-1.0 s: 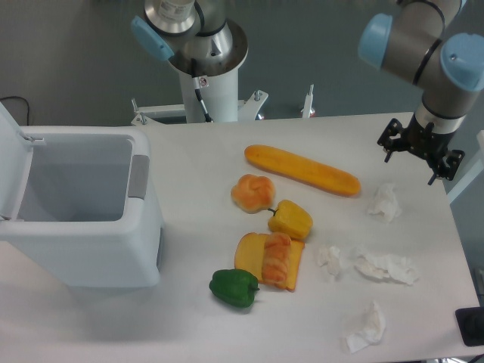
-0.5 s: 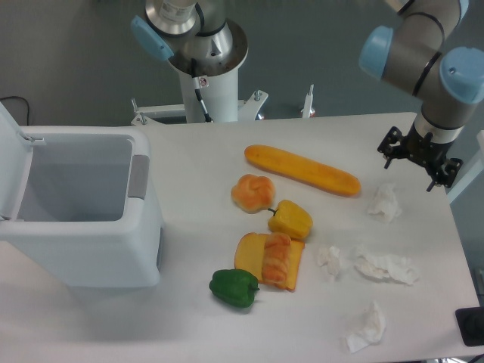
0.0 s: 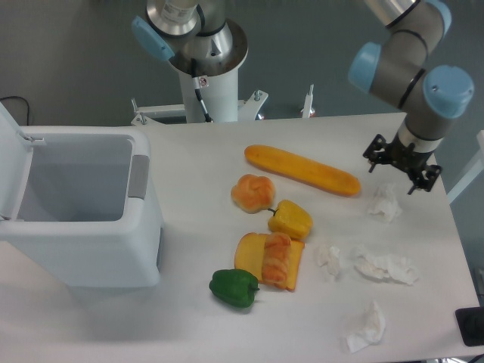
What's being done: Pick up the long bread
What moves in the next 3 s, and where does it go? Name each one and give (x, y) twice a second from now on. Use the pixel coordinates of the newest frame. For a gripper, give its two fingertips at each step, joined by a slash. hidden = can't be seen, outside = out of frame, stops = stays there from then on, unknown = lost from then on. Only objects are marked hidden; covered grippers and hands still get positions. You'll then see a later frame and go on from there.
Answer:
long bread: (302, 170) (302, 170) (302, 170) (302, 170) (302, 170) (301, 165) (322, 172)
gripper: (412, 192)/(375, 173) (369, 198)/(339, 173) (361, 192)/(340, 162) (356, 193)/(336, 166) (350, 197)/(331, 170) (340, 194)/(334, 184) (356, 179)/(356, 179)

